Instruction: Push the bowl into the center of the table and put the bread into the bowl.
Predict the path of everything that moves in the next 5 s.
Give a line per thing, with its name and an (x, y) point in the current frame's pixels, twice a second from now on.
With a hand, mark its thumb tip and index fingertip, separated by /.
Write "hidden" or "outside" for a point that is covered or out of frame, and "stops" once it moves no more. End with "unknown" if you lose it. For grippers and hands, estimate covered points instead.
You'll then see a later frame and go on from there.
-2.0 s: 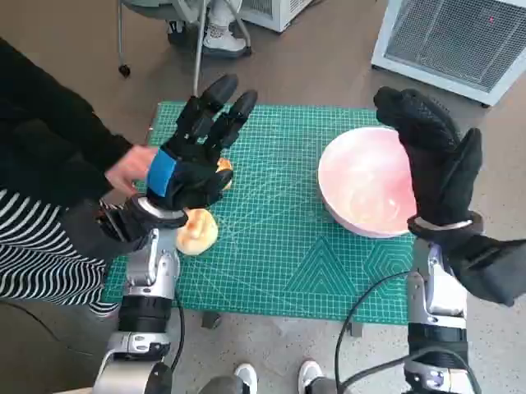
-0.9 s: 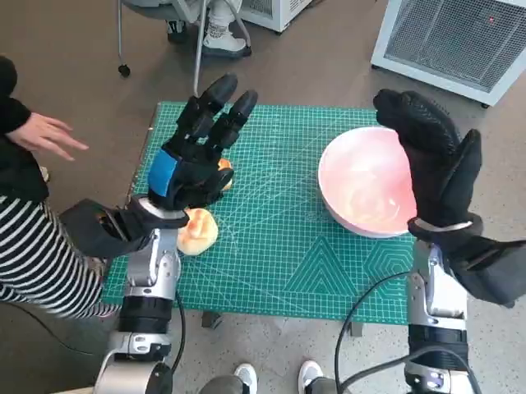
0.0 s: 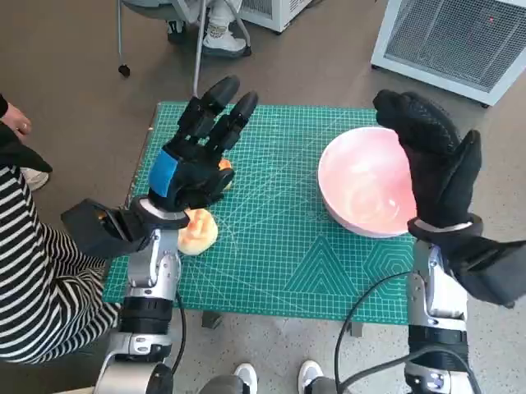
pink bowl: (380, 182) (380, 182) (380, 182) (380, 182) (380, 182) (380, 182) (353, 183) (334, 185) (317, 188) (303, 190) (303, 190)
left robot hand: (231, 172)/(254, 95) (228, 172)/(251, 94) (227, 173)/(249, 94) (226, 173)/(248, 94) (225, 174)/(247, 94) (221, 177)/(242, 97) (214, 182)/(234, 104) (211, 186)/(228, 108) (209, 189)/(224, 112) (208, 192)/(221, 116) (215, 190)/(228, 114)
right robot hand: (474, 133)/(381, 98) (481, 133)/(386, 98) (513, 138)/(480, 99) (524, 152)/(512, 118) (524, 172)/(502, 149) (503, 163)/(466, 153) (471, 153)/(435, 143) (451, 147)/(413, 137) (432, 141)/(395, 133) (424, 132)/(386, 123) (452, 117)/(401, 100)
human hand: (18, 138)/(26, 138) (15, 133)/(22, 135) (13, 134)/(20, 136) (9, 132)/(16, 134) (4, 129)/(10, 130) (2, 128)/(9, 128) (13, 131)/(21, 131) stops

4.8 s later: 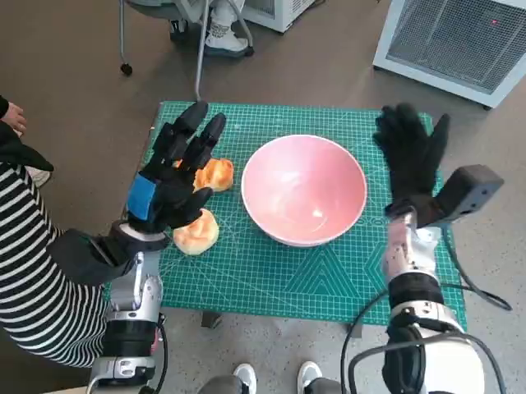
left robot hand: (210, 191)/(222, 117) (223, 188)/(238, 109) (230, 181)/(247, 102) (234, 178)/(252, 97) (218, 172)/(232, 88) (198, 163)/(208, 80) (194, 166)/(206, 89) (197, 176)/(214, 108) (198, 187)/(217, 129) (197, 198)/(215, 148) (198, 202)/(214, 155)
right robot hand: (445, 117)/(405, 106) (463, 117)/(395, 91) (454, 138)/(378, 106) (447, 145)/(366, 112) (444, 144)/(364, 112) (445, 144)/(365, 111) (447, 143)/(366, 111) (448, 143)/(368, 110) (452, 143)/(370, 110) (455, 143)/(373, 110) (456, 145)/(374, 111)

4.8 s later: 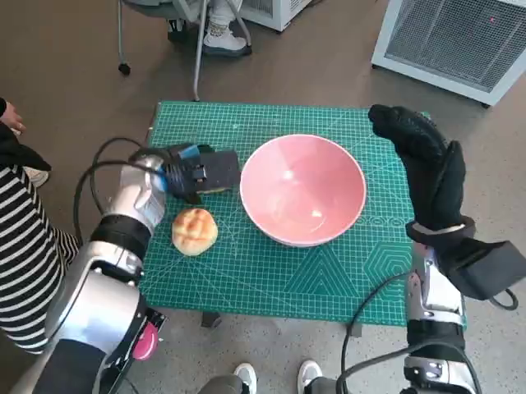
oblong bread loaf: (202, 176) (203, 179) (204, 182) (203, 181) (201, 180) (210, 131) (256, 81) (278, 126) (296, 169) (297, 196) (288, 205)
left robot hand: (198, 202)/(214, 153) (199, 201)/(214, 158) (200, 200)/(215, 163) (199, 199)/(214, 163) (197, 198)/(213, 162) (199, 149)/(219, 110) (239, 102)/(269, 54) (260, 142)/(292, 104) (276, 180)/(313, 149) (274, 203)/(319, 171) (257, 206)/(309, 155)
right robot hand: (455, 144)/(374, 110) (456, 146)/(375, 112) (458, 149)/(376, 114) (458, 150)/(376, 115) (459, 151)/(376, 117) (458, 151)/(376, 117) (455, 151)/(375, 117) (458, 152)/(378, 119) (461, 154)/(380, 120) (463, 157)/(382, 123) (465, 161)/(384, 124)

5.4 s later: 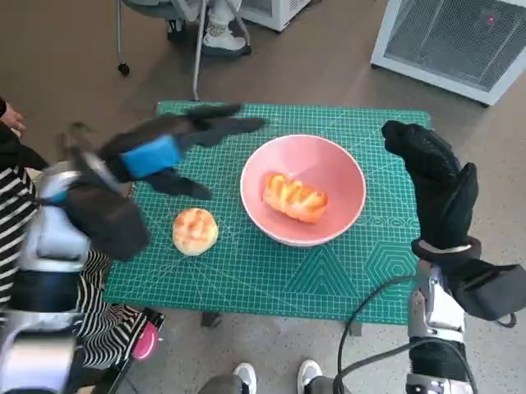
round bread bun: (195, 231) (195, 231) (195, 231) (195, 231) (195, 226) (196, 222) (196, 221) (195, 226) (195, 219) (212, 186) (260, 170)
left robot hand: (209, 195)/(263, 122) (168, 216)/(210, 143) (165, 234)/(206, 166) (173, 248)/(210, 189) (179, 243)/(211, 194) (185, 238)/(213, 200) (188, 237)/(214, 206) (187, 241)/(214, 213) (185, 234)/(215, 206) (199, 205)/(231, 172) (248, 190)/(280, 155)
right robot hand: (470, 166)/(387, 126) (469, 164)/(386, 127) (471, 165)/(387, 128) (475, 165)/(389, 128) (476, 166)/(391, 128) (477, 167)/(392, 129) (478, 169)/(393, 130) (478, 171)/(394, 133) (478, 173)/(395, 135) stops

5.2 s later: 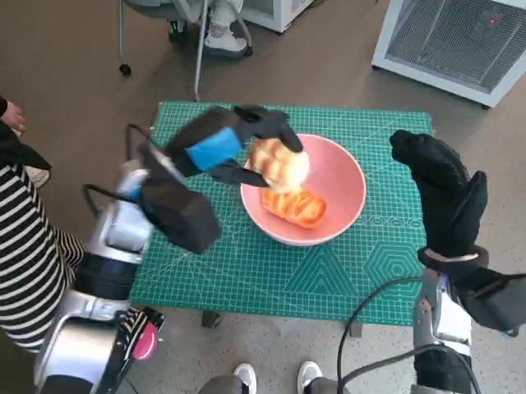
round bread bun: (279, 163) (300, 195) (292, 214) stops
left robot hand: (267, 184)/(299, 149) (286, 211)/(328, 177) (277, 222)/(330, 180) (280, 222)/(331, 160) (277, 189)/(306, 87) (251, 181)/(266, 68) (249, 183)/(263, 76) (245, 183)/(262, 78) (244, 179)/(257, 76) (246, 174)/(254, 75) (253, 173)/(261, 80)
right robot hand: (481, 174)/(396, 136) (485, 178)/(399, 140) (488, 180)/(403, 140) (485, 176)/(400, 138) (496, 170)/(407, 125) (482, 143)/(394, 95) (476, 139)/(389, 93) (474, 136)/(387, 91) (471, 133)/(385, 89) (469, 131)/(383, 88) (474, 131)/(385, 88)

